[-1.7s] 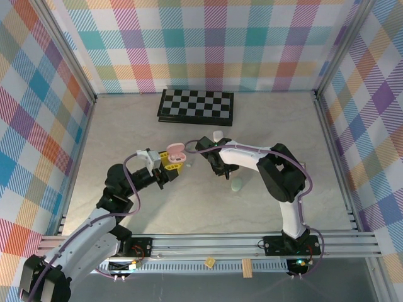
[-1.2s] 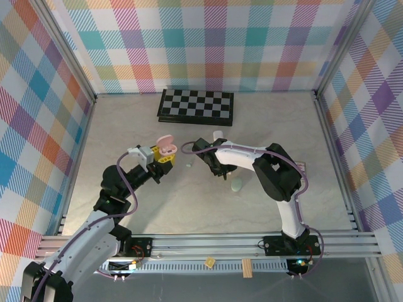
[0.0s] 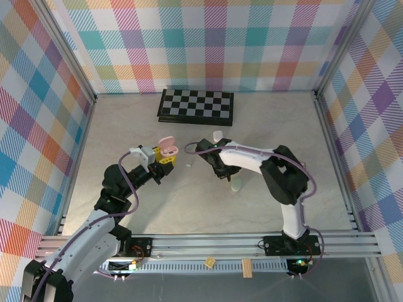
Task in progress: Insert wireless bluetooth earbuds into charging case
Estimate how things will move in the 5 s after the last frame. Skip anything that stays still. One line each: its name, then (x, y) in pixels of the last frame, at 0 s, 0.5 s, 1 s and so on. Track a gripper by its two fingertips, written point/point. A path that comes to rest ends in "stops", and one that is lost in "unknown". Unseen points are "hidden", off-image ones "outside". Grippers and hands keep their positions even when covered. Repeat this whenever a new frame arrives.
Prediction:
pink earbud charging case: (168, 147) (176, 150) (184, 153) (192, 153) (191, 150) (191, 150) (192, 150) (191, 150) (191, 150) (188, 147) (188, 146)
pink earbud: hidden hidden (206, 152) (199, 151) (197, 153) (196, 154) (195, 154) hidden hidden hidden hidden
robot's left gripper: (169, 149)/(174, 155) (175, 151)/(180, 158) (186, 156)/(190, 163) (194, 156)/(198, 163) (193, 153)/(197, 160) (194, 153)/(197, 160) (193, 152)/(197, 159) (193, 153)/(196, 160) (192, 150)/(196, 157) (190, 146)/(194, 153) (188, 143)/(195, 153)
robot's right gripper: (230, 168)/(233, 167) (225, 150)/(228, 149) (204, 144)/(206, 144) (198, 144)/(200, 144) (197, 147)/(199, 147) (196, 148)/(200, 148) (198, 143)/(208, 143) (193, 135)/(206, 138) (196, 144)/(206, 148) (188, 142)/(191, 149) (188, 145)/(188, 147)

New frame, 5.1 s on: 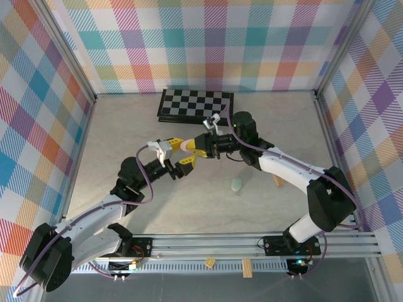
pink earbud charging case: (188, 146) (217, 145) (227, 145) (238, 145) stops
mint green earbud charging case: (236, 184) (236, 184) (236, 184) (236, 184) (236, 184) hidden hidden hidden hidden hidden (229, 179)
robot's left gripper: (185, 141)/(196, 156) (184, 145)/(200, 164) (195, 156)/(213, 170) (212, 162)/(233, 170) (229, 174)/(247, 182) (232, 185)/(246, 191) (236, 188)/(245, 191) (215, 184)/(224, 189) (211, 181)/(228, 190) (225, 181)/(242, 187) (196, 171)/(213, 173)
robot's right gripper: (189, 145)/(190, 147) (217, 142)/(220, 145) (227, 142)/(230, 144) (241, 139)/(256, 146) (263, 148)/(278, 157) (266, 149)/(280, 158) (267, 150)/(281, 159) (265, 154)/(279, 162) (264, 155)/(278, 163) (264, 158)/(278, 166) (246, 167)/(262, 169)

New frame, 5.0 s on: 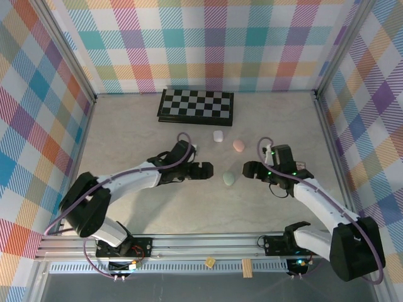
mint green earbud charging case: (229, 179) hidden hidden (210, 172) (207, 178) (208, 182) stops
robot's left gripper: (195, 171)/(212, 172) (178, 171)/(196, 170) (178, 171)/(195, 170) (187, 158)/(201, 167) (206, 175)/(207, 188) (210, 186)/(210, 193) (210, 183)/(209, 201) (209, 182)/(209, 197) (208, 178)/(209, 193) (208, 184)/(208, 191) (207, 182)/(207, 189)
robot's right gripper: (245, 167)/(261, 169) (225, 178)/(238, 173) (226, 178)/(234, 175) (212, 173)/(216, 167) (209, 183)/(209, 175) (210, 188)/(210, 181) (210, 188)/(210, 180) (210, 188)/(209, 181) (210, 191)/(209, 183) (211, 191)/(210, 184) (212, 188)/(212, 174)

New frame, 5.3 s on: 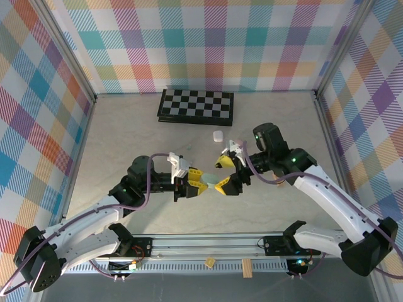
mint green earbud charging case: (210, 180) (208, 174) (206, 172) (205, 171) (206, 169) (208, 165) (209, 163) (210, 161) (210, 161) (210, 161) (202, 159)
robot's left gripper: (205, 178)/(206, 185) (204, 172)/(205, 180) (202, 169)/(204, 177) (202, 171)/(204, 179) (202, 171)/(204, 179) (203, 166)/(205, 179) (206, 158)/(211, 176) (210, 159)/(213, 176) (211, 161)/(213, 173) (211, 163)/(213, 171) (204, 160)/(207, 169)
robot's right gripper: (215, 185)/(215, 164) (213, 178)/(216, 154) (210, 167)/(217, 144) (208, 157)/(217, 136) (208, 162)/(211, 151) (210, 157)/(210, 156) (213, 152)/(213, 151) (213, 152)/(213, 152) (212, 152)/(212, 152) (212, 152)/(213, 151) (210, 162)/(218, 138)

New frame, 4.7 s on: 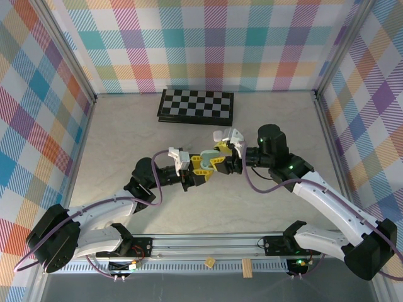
mint green earbud charging case: (210, 160) (196, 158) (190, 159) (187, 159) (184, 159) (185, 159) (186, 159) (186, 160) (183, 160) (177, 159) (162, 154)
robot's left gripper: (211, 162)/(213, 171) (197, 159)/(200, 167) (190, 160)/(194, 168) (183, 159)/(186, 168) (184, 160)/(187, 168) (185, 160)/(189, 168) (186, 161)/(190, 169) (186, 161)/(190, 169) (187, 162)/(190, 171) (180, 162)/(185, 170) (152, 153)/(159, 156)
robot's right gripper: (210, 158)/(214, 146) (218, 149)/(229, 128) (213, 134)/(225, 129) (186, 151)/(195, 144) (178, 161)/(185, 155) (182, 166)/(189, 161) (185, 166)/(189, 162) (192, 168)/(195, 165) (217, 177)/(221, 175) (219, 176)/(230, 170) (215, 174)/(227, 168)

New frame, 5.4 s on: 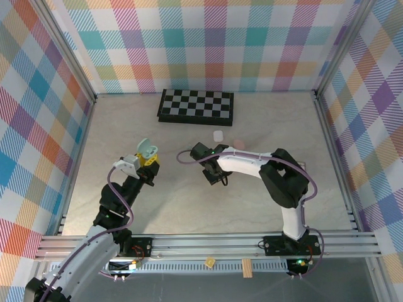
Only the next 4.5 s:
mint green earbud charging case: (147, 149) (149, 150) (150, 150) (152, 150) (165, 152) (182, 152) (197, 150) (202, 148) (206, 150) (211, 150)
mint green earbud: hidden hidden hidden hidden hidden hidden (222, 156) (221, 155) (219, 154) (213, 154)
robot's left gripper: (148, 152)/(155, 154) (148, 152)/(156, 155) (150, 153)/(157, 156) (153, 154)/(160, 157) (164, 155)/(171, 159) (188, 162)/(193, 168) (198, 151)/(203, 157) (202, 149)/(207, 155) (208, 153)/(213, 160) (213, 151)/(218, 158)
robot's right gripper: (214, 176)/(223, 170) (218, 175)/(224, 170) (221, 173)/(225, 170) (222, 172)/(225, 170) (225, 164)/(228, 163) (224, 156)/(227, 157) (221, 150)/(223, 151) (222, 147)/(224, 150) (220, 146)/(222, 149) (212, 147)/(214, 150)

